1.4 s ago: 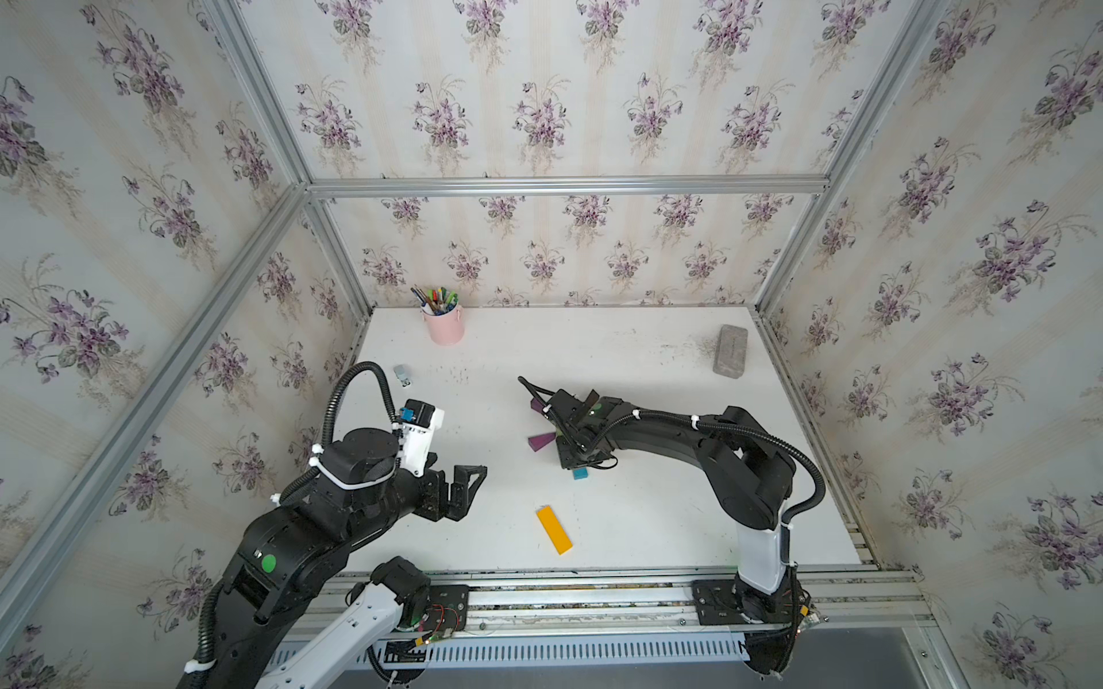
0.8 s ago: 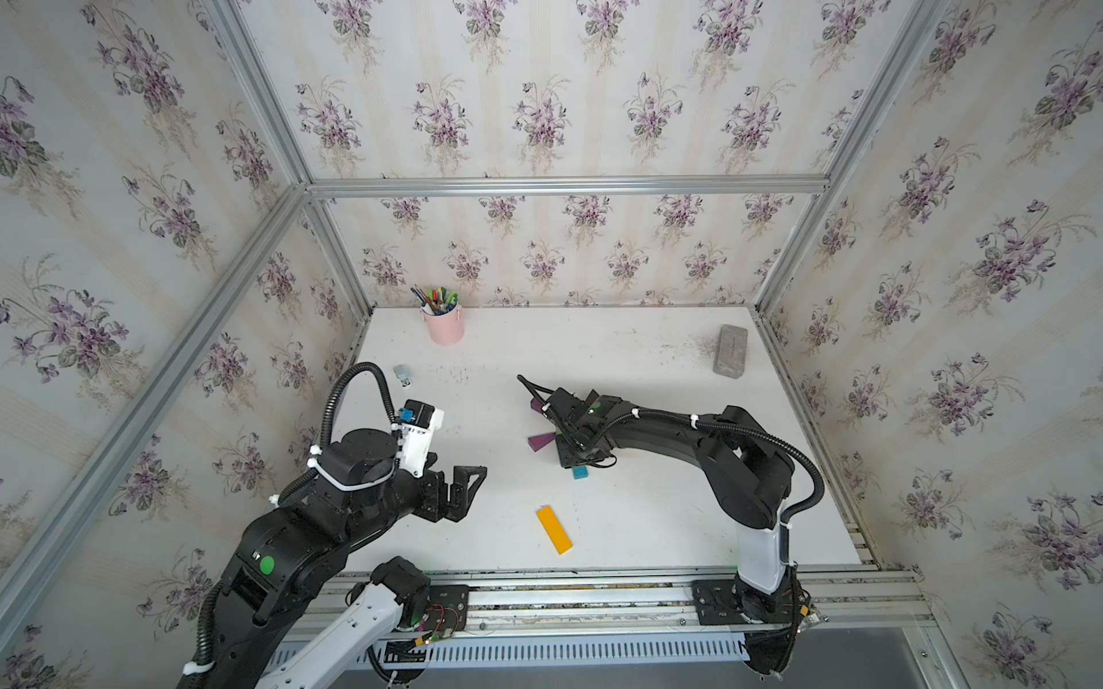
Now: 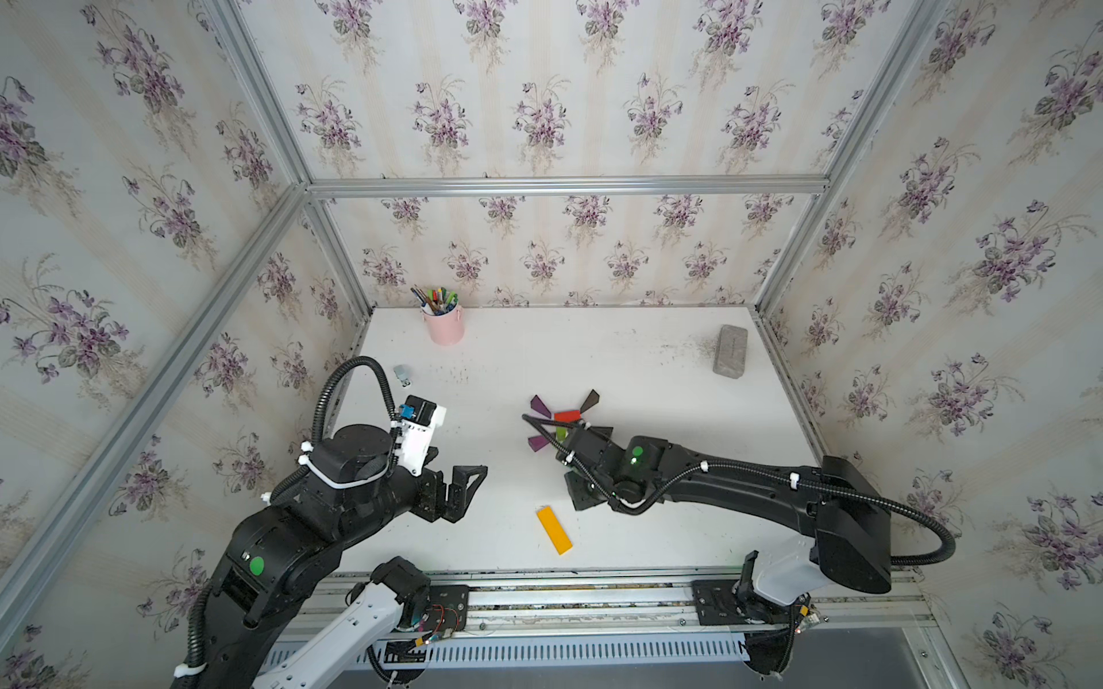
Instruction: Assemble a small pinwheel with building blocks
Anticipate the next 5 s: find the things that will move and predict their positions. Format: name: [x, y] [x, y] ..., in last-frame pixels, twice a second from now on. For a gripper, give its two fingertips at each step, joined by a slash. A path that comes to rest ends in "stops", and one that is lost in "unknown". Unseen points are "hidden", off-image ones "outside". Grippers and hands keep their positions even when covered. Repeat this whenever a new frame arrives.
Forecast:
orange rectangular block: [553, 529] [553, 529] [553, 529] [553, 529] [560, 527] [592, 521] [600, 520] [591, 515] [593, 510] stops
left gripper: [488, 467]/[438, 450] [476, 469]/[426, 450] [465, 472]/[414, 451] [458, 474]/[407, 451] [460, 475]/[408, 453] [470, 475]/[420, 455] [481, 477]/[431, 458] stops
right gripper: [576, 506]/[601, 500] [564, 520]/[588, 513] [552, 534]/[575, 526] [545, 543]/[567, 534] [551, 541]/[573, 532] [582, 531]/[606, 526] [588, 528]/[612, 525] [579, 524]/[603, 520] [581, 517]/[605, 513] stops

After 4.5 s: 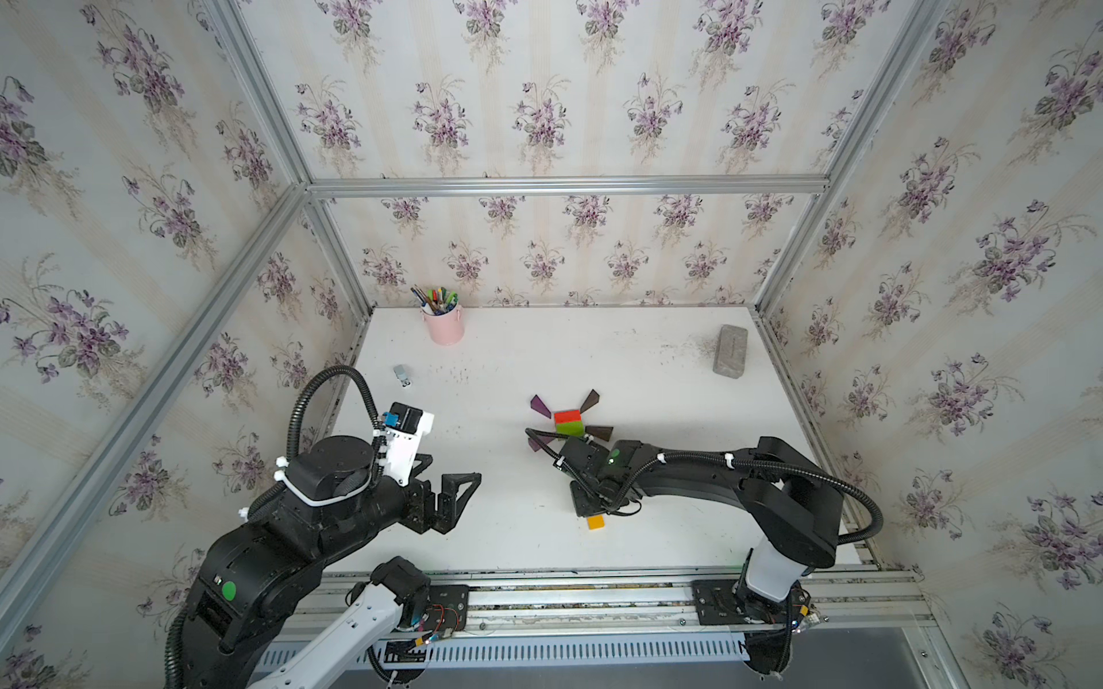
left gripper: [481, 474]/[433, 456] [481, 474]/[433, 455] [481, 474]/[433, 455] [481, 474]/[433, 455] [481, 474]/[433, 455] [481, 474]/[433, 455] [481, 474]/[433, 455] [486, 465]/[437, 446] [480, 448]/[438, 438] [467, 436]/[432, 433] [459, 424]/[425, 423]
right gripper: [579, 513]/[603, 510] [577, 512]/[602, 508] [576, 510]/[600, 507] [576, 510]/[600, 506] [576, 508]/[600, 505] [576, 505]/[600, 502] [565, 505]/[608, 497] [584, 495]/[621, 489] [637, 440]/[671, 440] [685, 409]/[720, 413] [704, 414]/[740, 420]

